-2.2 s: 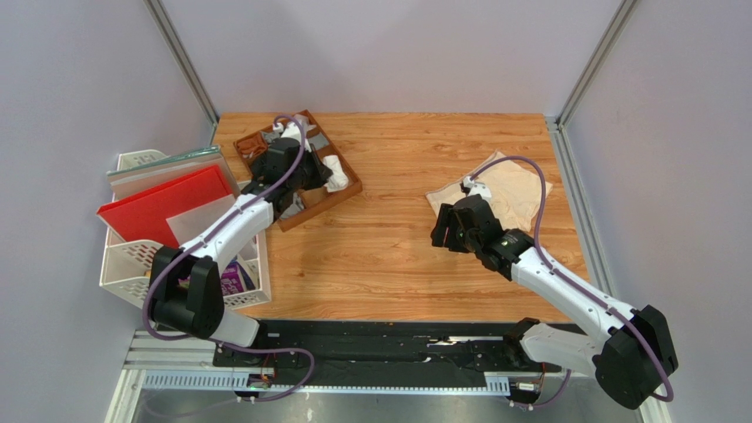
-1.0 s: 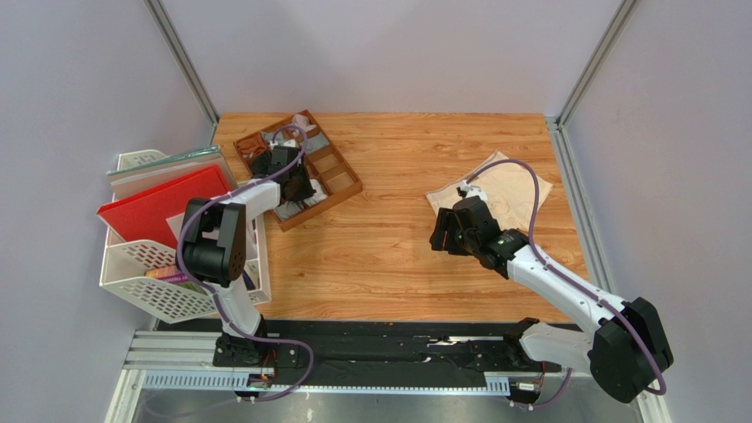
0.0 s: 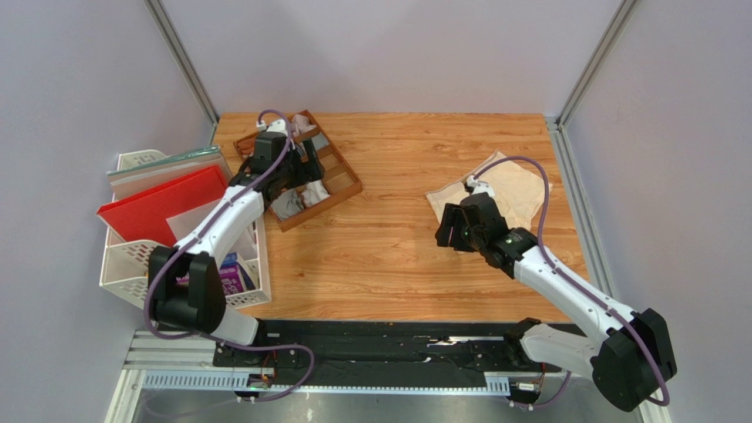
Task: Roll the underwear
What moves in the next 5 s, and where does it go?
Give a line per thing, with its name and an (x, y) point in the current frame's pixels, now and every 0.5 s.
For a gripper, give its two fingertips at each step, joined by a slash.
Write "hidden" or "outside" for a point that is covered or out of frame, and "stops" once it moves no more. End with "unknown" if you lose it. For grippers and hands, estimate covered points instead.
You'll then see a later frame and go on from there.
beige underwear: (496, 197) (495, 199) (495, 200) (487, 204) (444, 232) (422, 250) stops
robot's left gripper: (296, 178)/(324, 170) (303, 182)/(334, 183) (304, 198)/(333, 200) (306, 207)/(334, 209) (314, 242)/(338, 240) (326, 268)/(345, 264) (345, 263)/(356, 259) (346, 268)/(356, 265) (348, 268)/(355, 266) (351, 269)/(351, 269) (349, 268)/(349, 268)
robot's right gripper: (438, 236)/(459, 238) (437, 218)/(452, 219) (440, 225)/(451, 224) (441, 224)/(441, 224) (395, 265)/(395, 265) (373, 294)/(373, 294) (377, 296)/(377, 296) (377, 295)/(377, 295) (377, 296)/(377, 296) (376, 301)/(384, 297) (387, 322)/(400, 315)

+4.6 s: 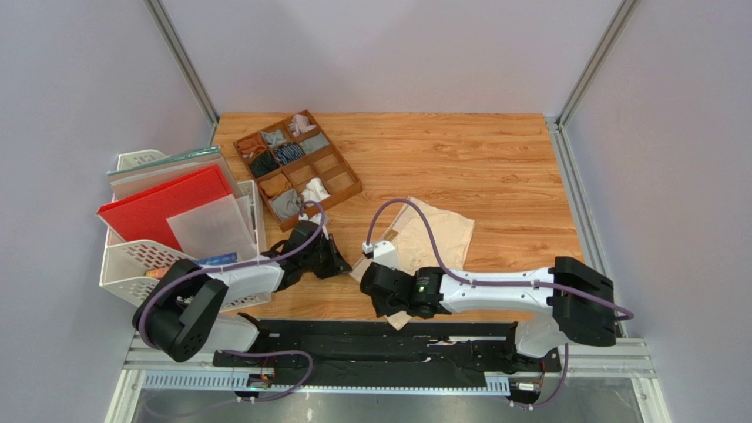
beige underwear: (419, 255) (419, 254) (419, 254) (418, 253) (417, 253) (411, 252) (404, 251) stops
robot's left gripper: (350, 269)/(350, 269) (349, 268)/(349, 268) (349, 268)/(349, 268) (348, 269)/(348, 269) (347, 267)/(347, 267) (342, 260)/(342, 260) (329, 258)/(329, 258) (332, 246)/(332, 246) stops
robot's right gripper: (375, 305)/(385, 301) (390, 321)/(403, 314) (388, 326)/(397, 320) (393, 326)/(398, 322) (400, 321)/(400, 321) (395, 312)/(395, 312) (372, 320)/(378, 316) (356, 321)/(365, 315) (354, 313)/(360, 308) (350, 312)/(356, 307) (357, 313)/(362, 310)

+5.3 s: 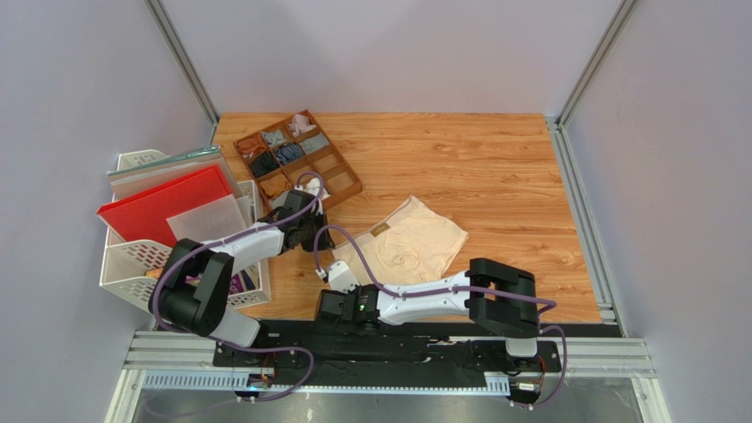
beige underwear: (404, 250) (395, 253) (387, 252) (388, 249) (395, 245) (399, 241) stops
robot's left gripper: (333, 246)/(333, 246) (323, 241)/(323, 241) (315, 237)/(315, 237) (335, 221)/(335, 221) (357, 208)/(357, 208) (370, 199)/(370, 199) stops
robot's right gripper: (360, 312)/(360, 312) (351, 319)/(351, 319) (368, 288)/(368, 288) (405, 260)/(405, 260) (426, 249)/(426, 249) (446, 238)/(446, 238) (422, 247)/(434, 245) (413, 247)/(424, 245) (412, 244)/(421, 242) (416, 244)/(416, 244) (421, 235)/(421, 235)

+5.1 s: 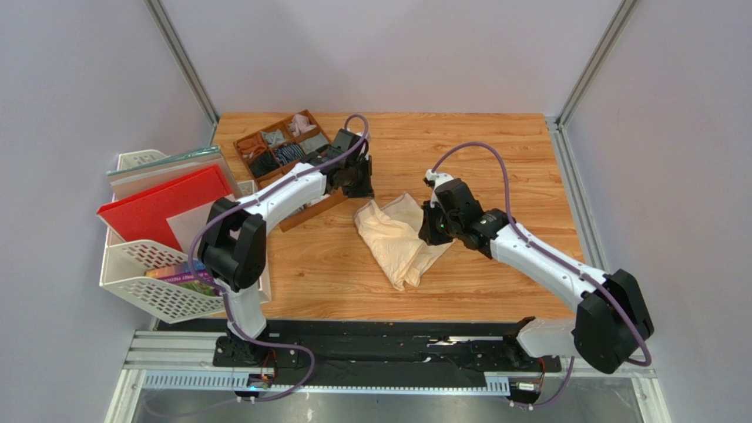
beige underwear: (401, 239) (412, 236) (419, 233) (424, 231) (428, 230) (431, 229) (432, 228) (432, 228) (432, 228) (431, 229) (426, 239)
robot's left gripper: (374, 197)/(374, 197) (381, 196)/(381, 196) (389, 189)/(389, 189) (395, 189)/(395, 189) (404, 190)/(404, 190) (408, 184)/(408, 184) (405, 192)/(405, 192) (405, 192)/(405, 192) (406, 190)/(406, 190) (406, 190)/(406, 190) (397, 173)/(420, 175)
robot's right gripper: (423, 235)/(423, 235) (439, 234)/(439, 234) (454, 219)/(454, 219) (461, 218)/(461, 218) (468, 218)/(468, 218) (468, 217)/(468, 217) (463, 216)/(471, 216) (461, 210)/(477, 210) (457, 216)/(470, 217) (464, 220)/(468, 220) (463, 244)/(463, 244)

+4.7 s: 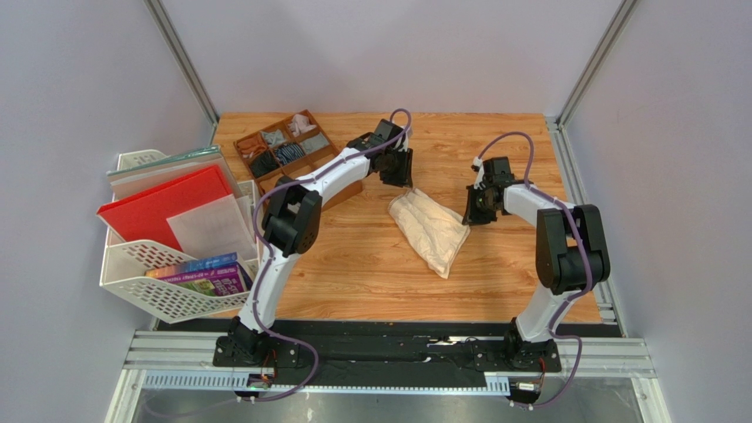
beige underwear: (430, 230) (424, 244) (408, 255) stops
robot's left gripper: (404, 186)/(412, 186) (382, 176)/(405, 178) (359, 255)/(375, 255) (363, 261)/(371, 261) (360, 274)/(368, 274) (368, 271)/(368, 271) (364, 264)/(364, 264) stops
robot's right gripper: (466, 223)/(466, 223) (458, 256)/(458, 256) (432, 284)/(432, 284) (427, 284)/(427, 284) (425, 283)/(425, 283) (424, 272)/(438, 277) (444, 235)/(459, 242) (432, 221)/(439, 224) (434, 227)/(441, 229) (438, 228)/(438, 228) (445, 225)/(445, 225)

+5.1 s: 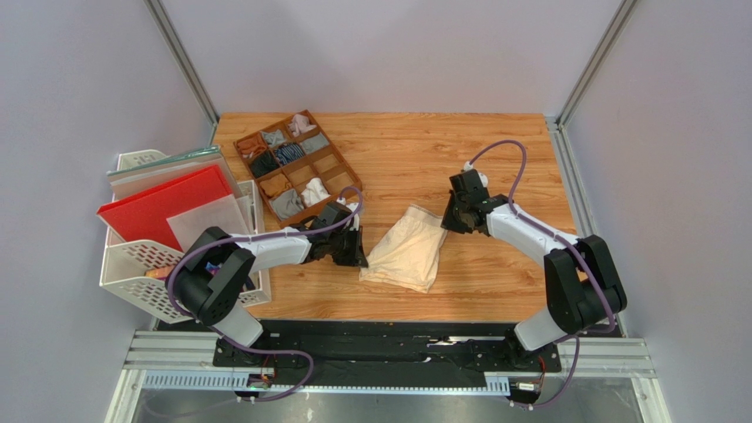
beige underwear: (407, 253) (408, 254) (408, 254) (407, 252) (394, 274) (393, 280) stops
robot's left gripper: (367, 265)/(367, 265) (367, 266)/(367, 266) (367, 266)/(367, 266) (366, 267)/(368, 267) (359, 245)/(380, 248) (378, 232)/(397, 235) (379, 235)/(398, 238) (377, 240)/(393, 242) (380, 240)/(391, 242) (388, 238)/(388, 238) (388, 238)/(388, 238)
robot's right gripper: (445, 226)/(445, 226) (446, 231)/(449, 231) (446, 231)/(450, 232) (442, 228)/(442, 228) (431, 247)/(431, 247) (429, 253)/(429, 253) (428, 254)/(428, 254) (428, 256)/(428, 256) (429, 256)/(429, 256) (430, 257)/(430, 257) (436, 258)/(436, 258)

